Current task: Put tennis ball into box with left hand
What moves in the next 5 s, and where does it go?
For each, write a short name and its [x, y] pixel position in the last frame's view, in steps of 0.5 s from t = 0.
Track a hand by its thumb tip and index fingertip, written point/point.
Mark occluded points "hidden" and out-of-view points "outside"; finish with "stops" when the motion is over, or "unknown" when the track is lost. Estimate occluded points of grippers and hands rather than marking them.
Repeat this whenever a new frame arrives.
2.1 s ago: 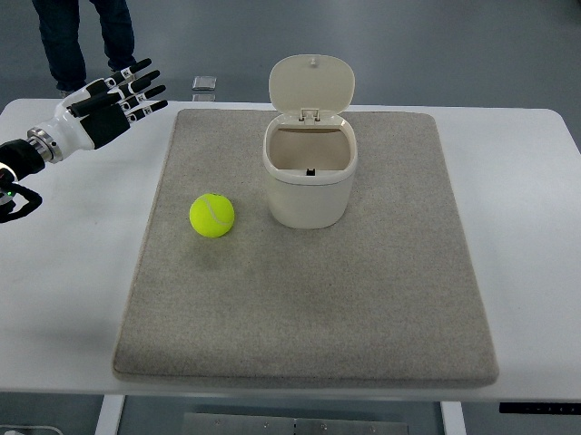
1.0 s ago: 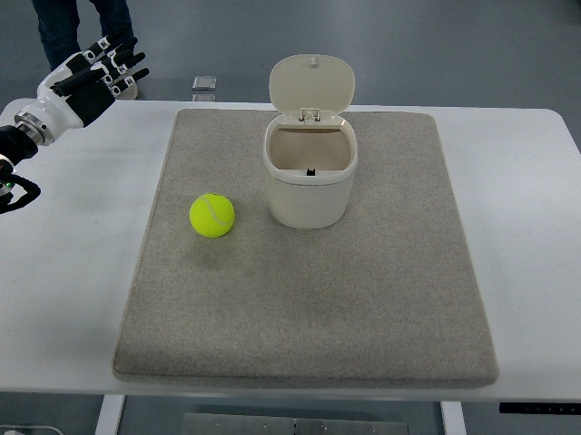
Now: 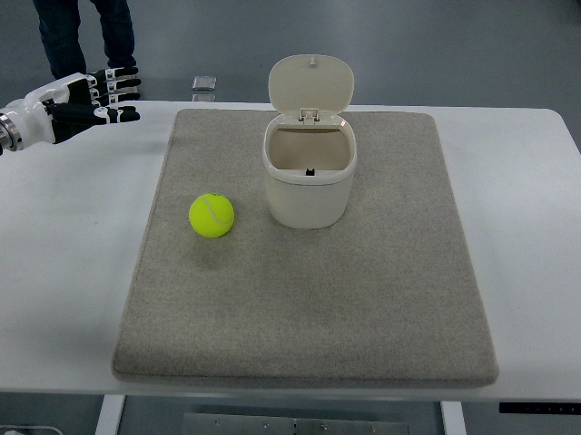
yellow tennis ball: [212, 216] [212, 216] [212, 216] [212, 216] [212, 216] [212, 216] [212, 216] [212, 216] [210, 215] [206, 214] [201, 189]
black and white robot left hand: [139, 116]/[137, 70] [158, 173]/[177, 114] [150, 195]/[188, 131] [157, 213]/[205, 151] [163, 221]/[216, 161] [167, 221]/[221, 162] [170, 225]/[227, 171] [179, 235]/[239, 188] [189, 242]/[244, 204] [192, 236]/[232, 211] [190, 212]/[228, 185]

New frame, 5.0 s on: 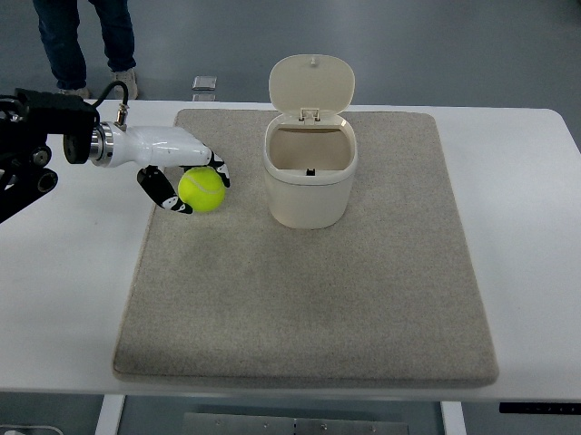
yellow tennis ball: [202, 189] [192, 163] [238, 150] [280, 138] [302, 144] [311, 159] [316, 168] stops
black and white robot left hand: [191, 212]/[228, 186] [181, 187]/[221, 159] [223, 176]/[271, 148] [266, 165]/[312, 137] [269, 162]/[323, 122] [248, 164]/[317, 106] [219, 152]/[285, 69] [193, 130]/[235, 43] [173, 113]/[192, 32] [169, 99]/[172, 38] [189, 92]/[185, 67]

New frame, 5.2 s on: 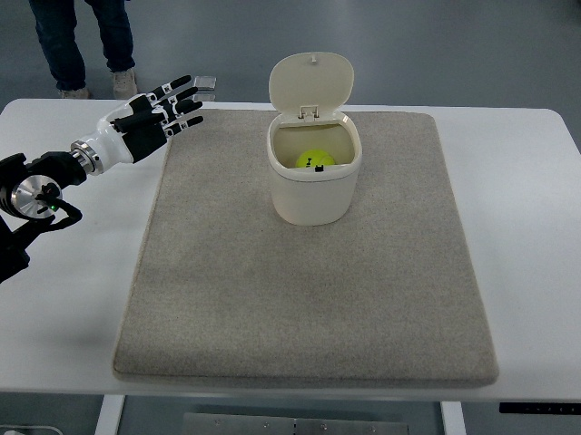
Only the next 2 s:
black and white robot left hand: [196, 90]/[190, 78] [190, 85]/[183, 73] [187, 80]/[179, 68] [191, 78]/[182, 67] [196, 81]/[188, 69]

